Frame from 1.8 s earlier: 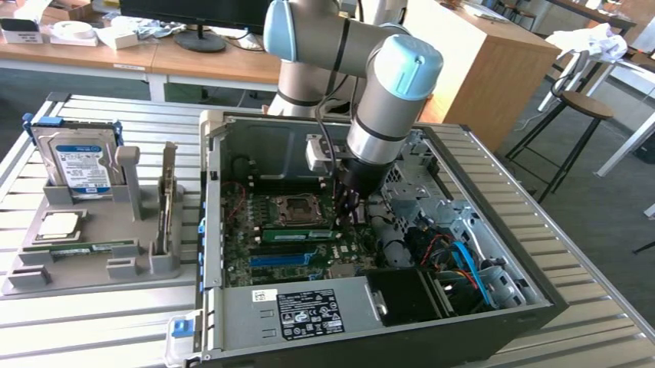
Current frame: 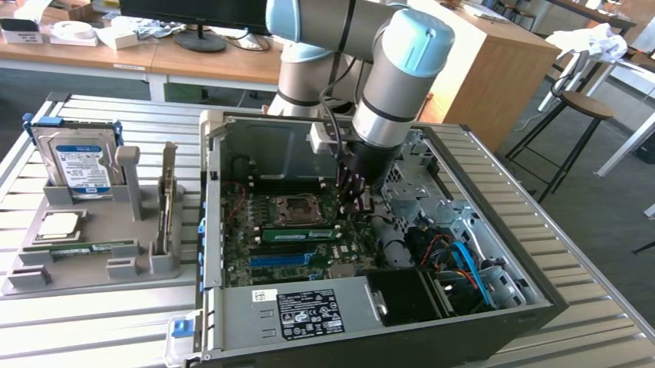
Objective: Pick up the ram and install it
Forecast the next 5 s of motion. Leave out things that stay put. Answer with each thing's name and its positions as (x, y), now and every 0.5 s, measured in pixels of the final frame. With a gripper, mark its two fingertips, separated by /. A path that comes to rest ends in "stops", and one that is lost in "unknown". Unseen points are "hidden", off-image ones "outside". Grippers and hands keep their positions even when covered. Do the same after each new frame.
gripper: (338, 216)/(338, 216) (338, 216)/(338, 216) (335, 216)/(336, 216) (330, 217)/(330, 217) (324, 217)/(324, 217) (318, 217)/(318, 217) (312, 217)/(312, 217) (307, 217)/(307, 217) (301, 217)/(301, 217) (296, 217)/(296, 218) (291, 218)/(291, 218)

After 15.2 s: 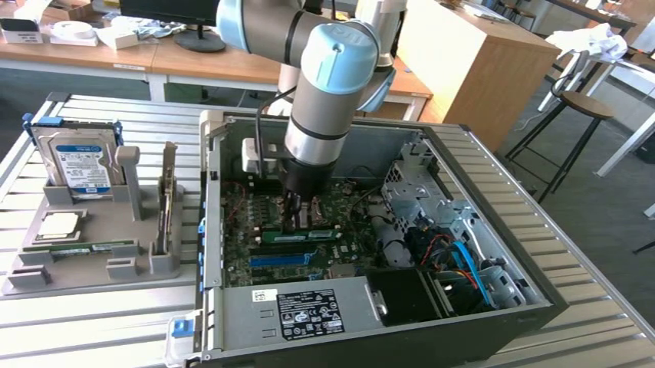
gripper: (287, 231)/(287, 231) (286, 232)/(286, 232) (286, 232)/(286, 232) (286, 232)/(286, 232) (287, 232)/(287, 232) (288, 227)/(288, 227) (289, 220)/(289, 220) (291, 213)/(291, 213) (292, 205)/(293, 205) (294, 196)/(294, 196) (296, 188)/(296, 188)

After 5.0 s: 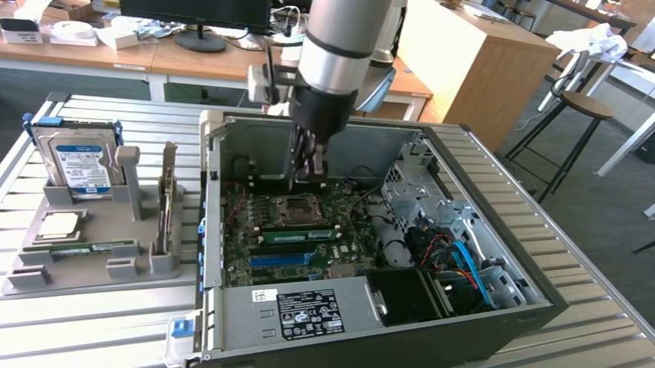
gripper: (296, 188)/(296, 188) (298, 181)/(298, 181) (299, 175)/(299, 175) (300, 170)/(300, 170) (300, 170)/(300, 170) (303, 170)/(303, 170) (310, 170)/(310, 170) (317, 170)/(317, 170) (323, 170)/(323, 171) stops

